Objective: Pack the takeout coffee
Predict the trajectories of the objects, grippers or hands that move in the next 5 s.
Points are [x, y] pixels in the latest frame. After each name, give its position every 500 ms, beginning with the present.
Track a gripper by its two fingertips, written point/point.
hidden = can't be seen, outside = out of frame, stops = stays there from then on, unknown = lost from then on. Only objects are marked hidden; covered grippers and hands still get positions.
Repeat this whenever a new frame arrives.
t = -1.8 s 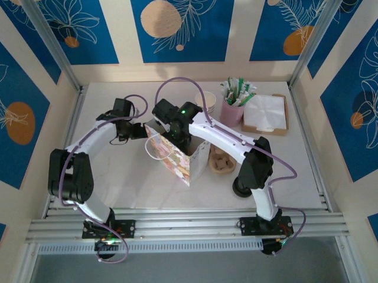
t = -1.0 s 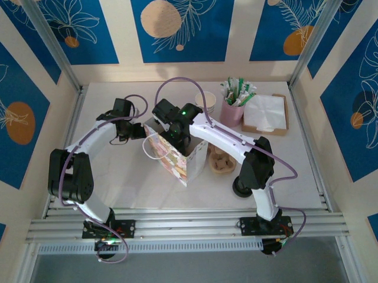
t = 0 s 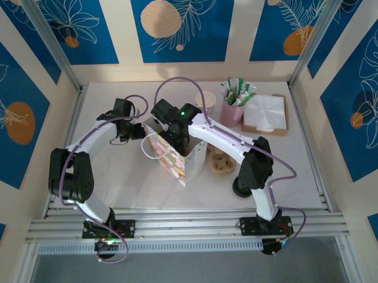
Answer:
robot's left gripper: [133, 137]/[150, 134] [133, 137]/[150, 134] [133, 137]/[150, 134] [134, 137]/[150, 134] [131, 137]/[147, 133] [136, 142]/[151, 137] [140, 146]/[155, 142] stops

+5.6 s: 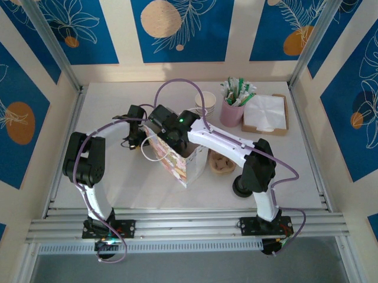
robot's right gripper: [164, 143]/[175, 136] [165, 142]/[177, 134] [165, 142]/[177, 135] [165, 142]/[176, 134] [166, 145]/[177, 138] [166, 145]/[177, 138] [167, 146]/[178, 139] [166, 147]/[177, 140] [166, 146]/[179, 139] [166, 149]/[182, 140] [165, 147]/[183, 138]

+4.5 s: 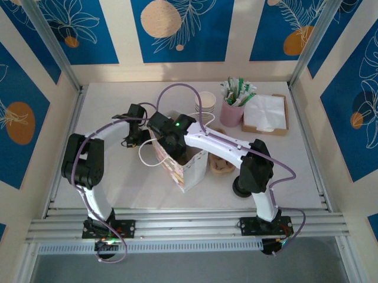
robot's left gripper: [138, 144]/[153, 142] [137, 143]/[152, 141] [136, 142]/[151, 140] [134, 138]/[150, 137] [125, 128]/[143, 127] [111, 123]/[131, 121] [110, 121]/[130, 120] [111, 122]/[129, 120] stops
robot's right gripper: [166, 149]/[183, 140] [165, 147]/[183, 137] [164, 138]/[182, 130] [169, 121]/[186, 113] [208, 100]/[227, 97] [240, 96]/[256, 99] [240, 104]/[249, 106] [237, 98]/[242, 99] [243, 89]/[248, 90] [248, 89]/[252, 91] [244, 93]/[247, 94]

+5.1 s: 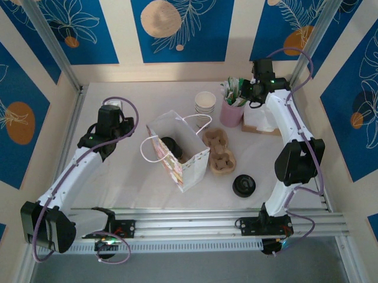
white wrapped straw: [238, 102] [237, 103] [237, 103] [240, 93] [239, 88] [234, 85] stops
robot's left gripper: [114, 122]/[129, 121] [114, 122]/[129, 121] [114, 122]/[129, 121] [114, 122]/[129, 121] [114, 121]/[129, 120] [116, 113]/[131, 116] [177, 63]/[187, 76] [231, 72]/[235, 87] [238, 76]/[241, 87] [239, 79]/[240, 81] [238, 80]/[238, 80]
robot's right gripper: [244, 93]/[247, 94] [245, 90]/[249, 92] [247, 90]/[247, 90] [250, 73]/[251, 73] [251, 71]/[252, 71] [249, 70]/[250, 70] [252, 68]/[252, 68] [250, 70]/[251, 70] [246, 72]/[247, 72] stops

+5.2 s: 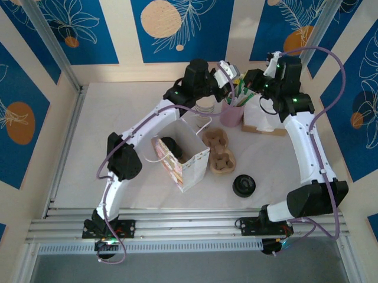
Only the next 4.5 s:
white wrapped straw: [234, 87] [232, 87] [222, 82] [199, 90] [185, 124] [181, 148] stops
white paper napkin: [265, 112] [265, 112] [265, 112] [265, 112] [265, 112] [265, 112] [265, 112] [269, 100] [248, 83] [191, 101]
robot's left gripper: [240, 81]/[240, 81] [242, 87]/[242, 87] [242, 68]/[242, 68] [197, 82]/[197, 82] [190, 107]/[190, 107] [178, 105]/[185, 109] [155, 108]/[165, 113] [140, 123]/[150, 127] [135, 126]/[149, 130] [136, 129]/[149, 131]
robot's right gripper: [246, 75]/[247, 75] [247, 85]/[248, 85] [246, 67]/[264, 75] [275, 80]/[290, 92] [271, 99]/[280, 111] [257, 108]/[267, 118] [259, 112]/[268, 119] [267, 108]/[268, 108] [277, 82]/[278, 82] [185, 108]/[185, 108]

